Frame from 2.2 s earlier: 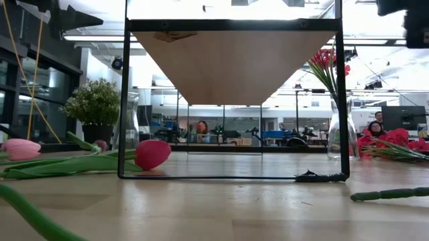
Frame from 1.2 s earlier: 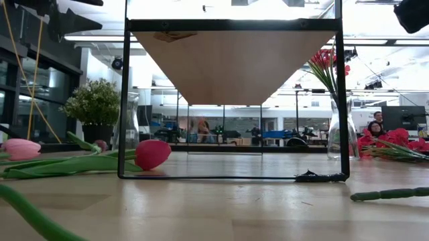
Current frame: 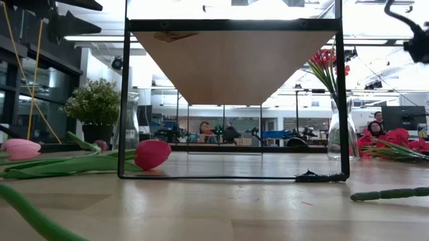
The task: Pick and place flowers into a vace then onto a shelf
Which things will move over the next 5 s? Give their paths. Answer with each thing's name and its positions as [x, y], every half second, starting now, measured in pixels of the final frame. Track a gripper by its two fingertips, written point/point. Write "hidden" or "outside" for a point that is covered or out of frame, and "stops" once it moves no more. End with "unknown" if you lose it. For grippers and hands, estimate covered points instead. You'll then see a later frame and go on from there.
red flower bunch with green stem: [400, 145] [400, 145] [400, 145] [400, 145] [400, 145] [394, 146] [370, 147] [370, 147] [379, 147] [385, 130] [388, 118]

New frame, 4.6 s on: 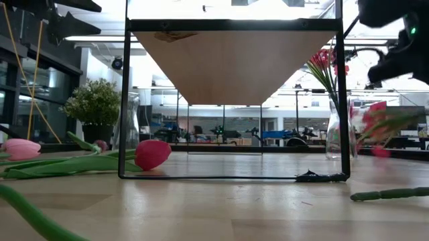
red flower bunch with green stem: [387, 126] [389, 116] [386, 115] [374, 106] [362, 96] [362, 88] [368, 77] [371, 63] [378, 30] hidden hidden
robot's right gripper: outside outside outside [410, 86]/[411, 86] [385, 79]/[385, 79] [382, 74]/[382, 74] [380, 70]/[380, 70] [383, 63]/[383, 63] [375, 42]/[375, 42] outside outside

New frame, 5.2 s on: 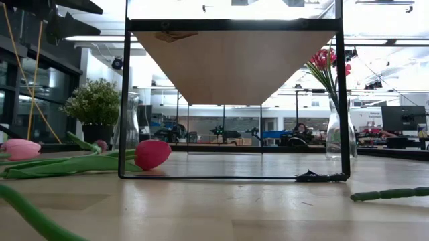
red flower bunch with green stem: hidden [355, 0] [349, 0] [339, 1] [334, 5] [332, 13] [329, 23] [328, 30] [328, 34] [327, 37] [326, 40]
robot's right gripper: outside [357, 0]/[357, 0] [365, 11]/[365, 11] [353, 23]/[353, 23] [349, 24]/[349, 24] [342, 37]/[342, 37] [343, 50]/[343, 50] [336, 60]/[336, 60] [338, 67]/[338, 67] [339, 66]/[339, 66] [338, 70]/[338, 70]

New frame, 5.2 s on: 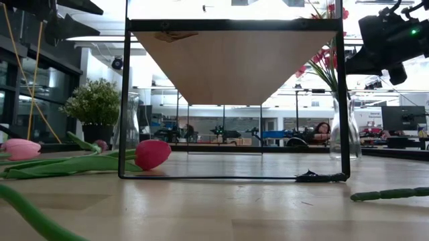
red flower bunch with green stem: [325, 42] [324, 42] [324, 42] [324, 42] [324, 45] [327, 55] [329, 63] [329, 63] [329, 62] [329, 63] [335, 68]
robot's right gripper: [339, 71]/[339, 71] [337, 71]/[337, 71] [337, 71]/[337, 71] [337, 71]/[337, 72] [337, 72]/[338, 73] [339, 78]/[341, 79] [338, 78]/[340, 80] [337, 77]/[340, 79] [336, 74]/[339, 78] [335, 63]/[338, 67] [333, 30]/[335, 35]

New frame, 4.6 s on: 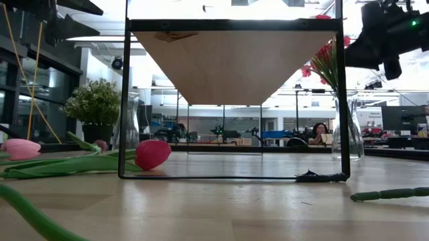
red flower bunch with green stem: [329, 63] [336, 70] [344, 76] [347, 79] stops
robot's left gripper: [99, 34]/[103, 13] [99, 34]/[103, 13] [99, 34]/[103, 13] [99, 34]/[103, 13] [101, 30]/[103, 7] [102, 25]/outside [102, 26]/[104, 2] [102, 22]/outside [102, 19]/outside stops
robot's right gripper: [335, 58]/[337, 62] [333, 22]/[335, 27] outside/[340, 1] outside outside outside outside outside outside outside outside

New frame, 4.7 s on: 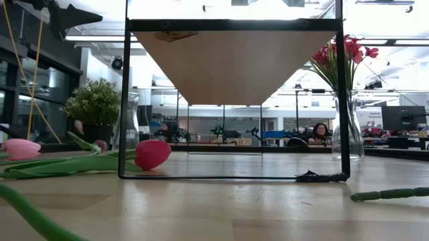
thick dark green flower stem: [391, 194] [391, 194] [391, 194] [391, 194] [391, 194] [391, 194] [391, 194] [391, 194] [390, 193] [383, 188] [383, 147]

